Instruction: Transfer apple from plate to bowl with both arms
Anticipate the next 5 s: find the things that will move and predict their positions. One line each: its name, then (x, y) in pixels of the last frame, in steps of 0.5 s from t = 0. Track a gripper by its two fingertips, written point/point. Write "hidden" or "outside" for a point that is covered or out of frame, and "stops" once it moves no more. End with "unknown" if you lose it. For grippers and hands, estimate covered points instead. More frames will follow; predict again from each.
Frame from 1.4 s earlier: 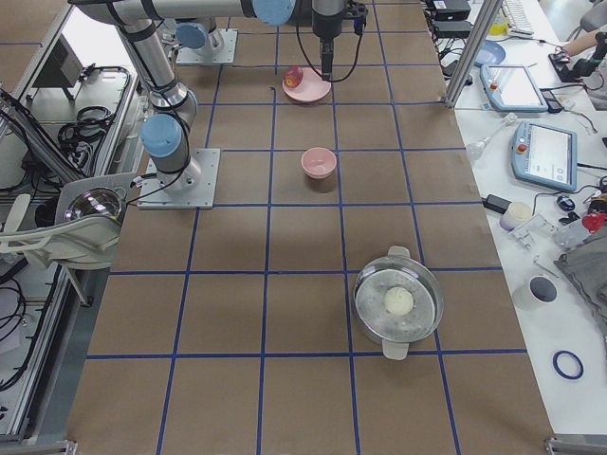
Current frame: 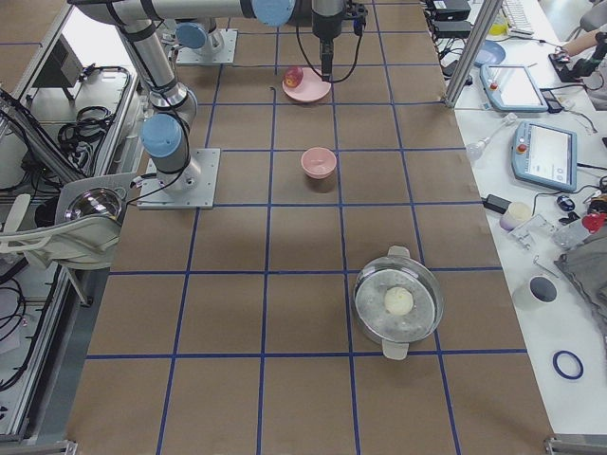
red apple: (293, 77) (293, 77) (293, 77) (293, 77) (293, 77) (293, 77) (293, 77) (293, 77) (293, 77) (305, 69) (316, 59)
pink bowl: (319, 163) (319, 163) (319, 163) (319, 163) (319, 163) (319, 163) (319, 163) (319, 163) (319, 163) (319, 161) (324, 147)
left gripper: outside outside outside outside outside outside outside (284, 78)/(289, 72) (290, 82)/(296, 76) (302, 75)/(307, 68) (316, 65)/(317, 58)
right gripper: (326, 81)/(326, 73) (327, 81)/(327, 73) (327, 81)/(327, 73) (329, 89)/(329, 81) (331, 100)/(332, 91) (333, 111)/(335, 102) (332, 149)/(336, 140) (329, 177)/(333, 167) (323, 186)/(326, 175) (321, 181)/(323, 175) (327, 167)/(329, 161)

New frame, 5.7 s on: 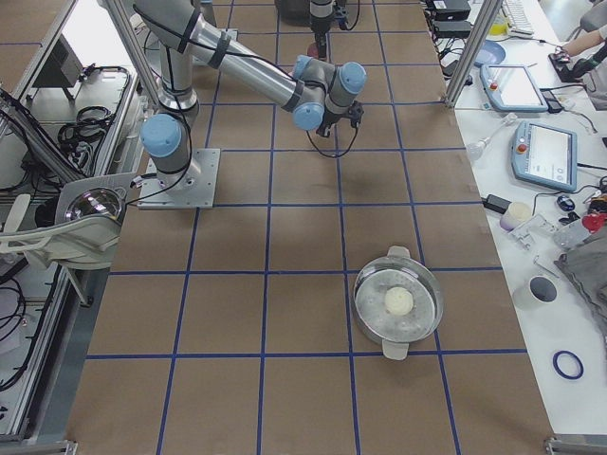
red apple: (317, 53) (315, 56) (313, 70) (311, 91) (310, 112) (309, 118) stops
left gripper: (322, 59)/(318, 52) (320, 62)/(315, 55) (318, 75)/(313, 68) (316, 95)/(310, 88) (314, 115)/(308, 108) (313, 121)/(307, 114) (313, 121)/(307, 114) outside outside outside outside
right gripper: (322, 136)/(323, 131) (315, 134)/(317, 128) (317, 135)/(320, 128) (326, 138)/(328, 129) (334, 140)/(336, 130) (336, 140)/(338, 130) (334, 133)/(337, 124) (331, 116)/(334, 107) (329, 99)/(331, 90) (327, 91)/(328, 83) (324, 88)/(326, 80)

